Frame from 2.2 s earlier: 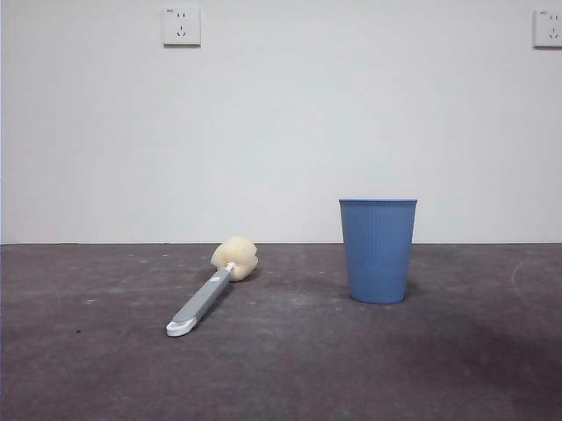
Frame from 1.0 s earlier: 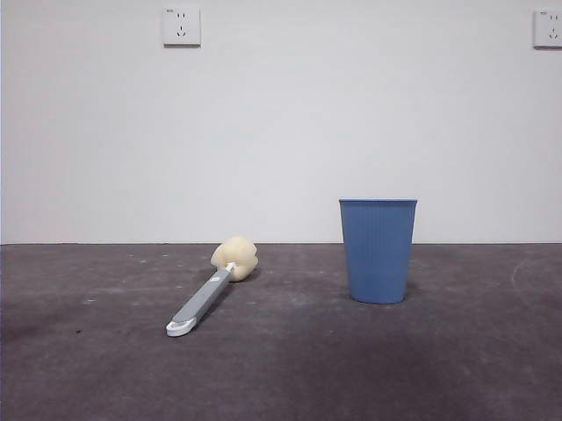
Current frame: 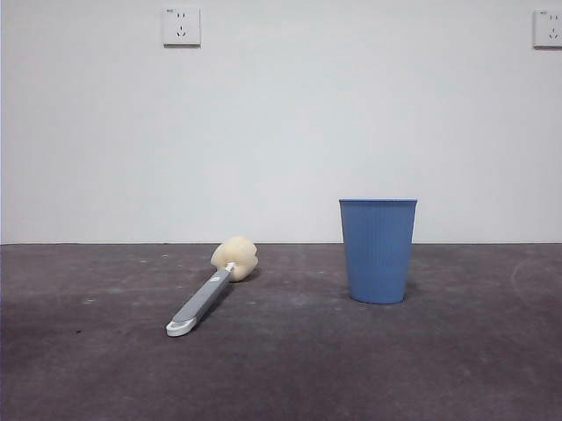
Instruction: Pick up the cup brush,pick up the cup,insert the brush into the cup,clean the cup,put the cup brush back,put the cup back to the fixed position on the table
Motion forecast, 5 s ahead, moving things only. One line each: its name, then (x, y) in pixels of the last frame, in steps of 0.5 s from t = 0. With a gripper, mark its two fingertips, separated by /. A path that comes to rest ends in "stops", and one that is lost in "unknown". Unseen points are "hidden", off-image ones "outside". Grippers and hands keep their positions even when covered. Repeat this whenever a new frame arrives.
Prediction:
sponge cup brush with grey handle: (217, 283) (217, 283) (217, 283) (217, 283) (217, 283) (217, 283) (218, 261) (195, 140) (168, 95) (153, 82) (152, 84)
left gripper: outside outside (10, 112)/(76, 68) (139, 242)/(223, 239) (138, 282)/(220, 286) (141, 312)/(209, 322) (160, 289)/(179, 297) (122, 160)/(140, 167) (79, 113)/(96, 119) (53, 100)/(68, 104) (50, 102)/(65, 105)
right gripper: outside outside outside outside outside outside outside (457, 52)/(523, 133) (402, 144)/(475, 192) (347, 239)/(425, 252) (344, 248)/(412, 259)

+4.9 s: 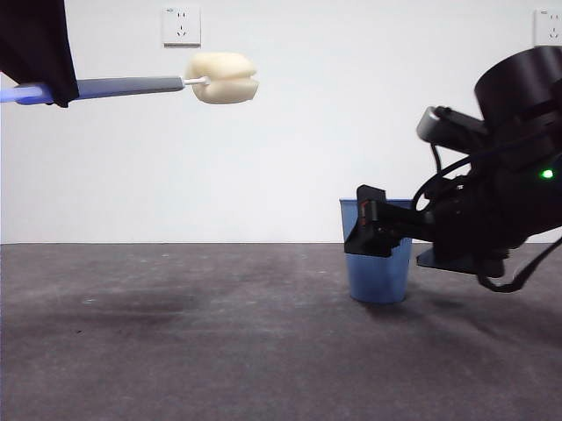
sponge cup brush with grey handle: (151, 85) (154, 83) (160, 91) (181, 115) (212, 141) (248, 162) (235, 172) (228, 177) (285, 187) (233, 169) (192, 147)
blue ribbed plastic cup: (378, 250) (379, 241) (398, 210) (453, 175) (450, 166) (425, 163) (416, 169) (417, 173) (407, 171) (409, 171) (429, 111)
left gripper: (49, 103)/(64, 106) (53, 101)/(67, 104) (37, 108)/(48, 112) (7, 126)/(14, 132) (31, 152)/(38, 159) (94, 179)/(101, 186) (60, 178)/(66, 185) (38, 177)/(44, 183) (152, 204)/(160, 210) (69, 178)/(77, 185) (47, 157)/(58, 164)
right gripper: (345, 250)/(417, 261) (343, 237)/(398, 247) (365, 215)/(414, 213) (433, 210)/(452, 168) (453, 212)/(457, 156) (435, 214)/(437, 158) (427, 223)/(428, 165) (429, 227)/(428, 168) (421, 224)/(419, 167) (414, 224)/(419, 167) outside

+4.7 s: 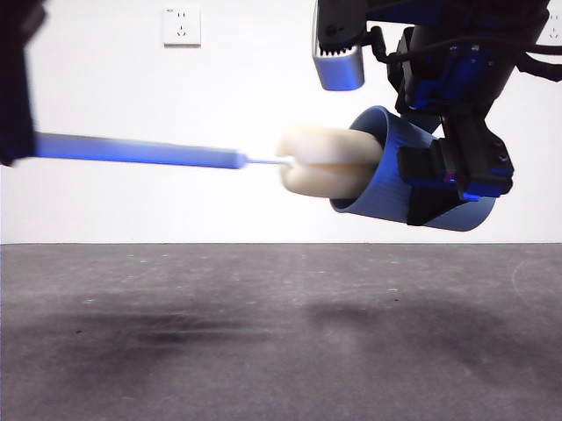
sponge cup brush with grey handle: (193, 156) (192, 142) (217, 169) (228, 249) (225, 280) stops
blue ribbed plastic cup: (412, 172) (440, 73) (469, 5) (480, 0) (481, 0) (455, 9) (400, 116) (389, 218) (384, 249) stops
left gripper: (3, 159)/(10, 165) (75, 156)/(89, 163) (161, 197)/(182, 205) (190, 281)/(212, 290) (188, 312)/(216, 317) (178, 270)/(232, 267) (111, 103)/(171, 82) (48, 30)/(101, 7) (39, 21)/(90, 0) (38, 21)/(90, 0) (29, 28)/(81, 1)
right gripper: (411, 224)/(420, 168) outside outside outside outside outside (347, 146)/(415, 152) (353, 219)/(413, 223) (349, 249)/(407, 252) (345, 226)/(418, 230) (400, 129)/(484, 160)

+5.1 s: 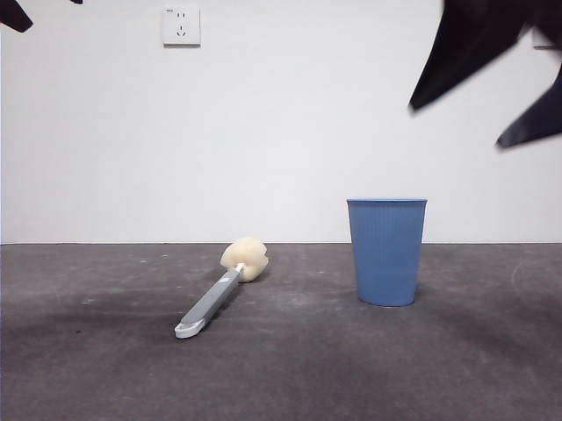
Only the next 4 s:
left gripper: (27, 29)/(79, 2) (38, 25)/(57, 12) (37, 27)/(49, 16) outside outside outside outside outside outside
right gripper: (411, 109)/(497, 146) (477, 20)/(516, 29) (497, 0)/(523, 1) (499, 0)/(524, 1) (499, 0)/(524, 1) (499, 0)/(524, 1) (499, 0)/(524, 1) (499, 0)/(524, 1) (505, 0)/(524, 4)

